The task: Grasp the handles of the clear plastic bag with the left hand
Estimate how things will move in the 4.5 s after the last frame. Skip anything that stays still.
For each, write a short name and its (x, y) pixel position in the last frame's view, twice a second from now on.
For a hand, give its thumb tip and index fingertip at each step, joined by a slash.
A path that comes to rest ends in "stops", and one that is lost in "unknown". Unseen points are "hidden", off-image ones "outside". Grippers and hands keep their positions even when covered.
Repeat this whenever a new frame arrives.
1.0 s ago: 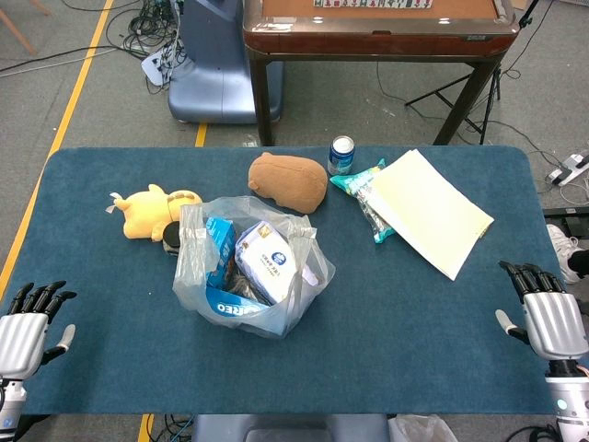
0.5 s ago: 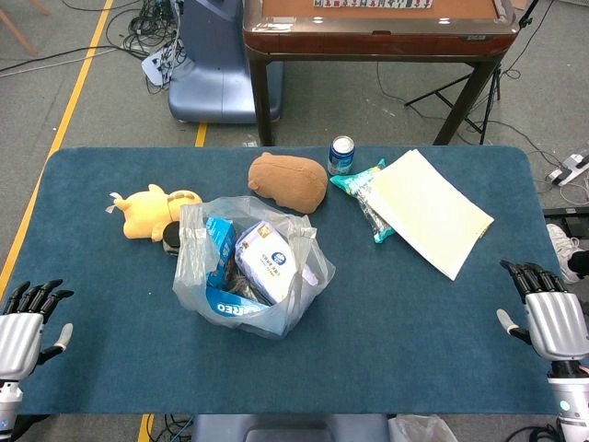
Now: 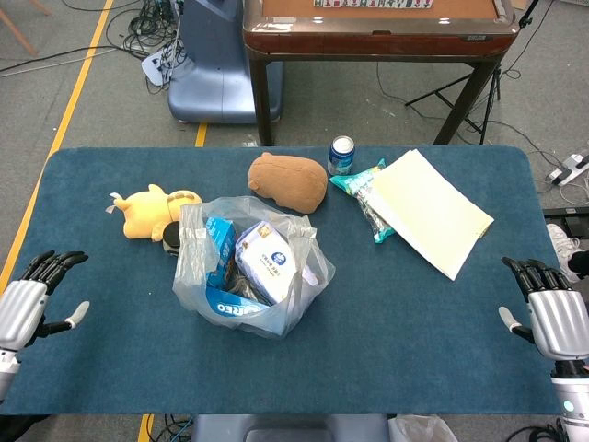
clear plastic bag with groceries: (253, 267) (253, 267) (253, 267) (255, 268) (260, 269) (262, 269) (266, 268) (274, 270) (275, 278) (268, 279)
left robot hand: (87, 303)/(87, 257) (131, 289)/(143, 239) (165, 299)/(193, 251) (206, 301)/(241, 264) (241, 296)/(275, 269) (277, 290)/(307, 271) (306, 277)/(334, 266) (328, 265)/(359, 264) (336, 306)/(367, 290) (318, 288)/(334, 279)
right robot hand: (501, 308)/(502, 259) (504, 310)/(507, 259) (506, 311)/(509, 261) (509, 313)/(513, 263) (515, 315)/(520, 266) (519, 317)/(525, 267) (524, 317)/(530, 267) stops

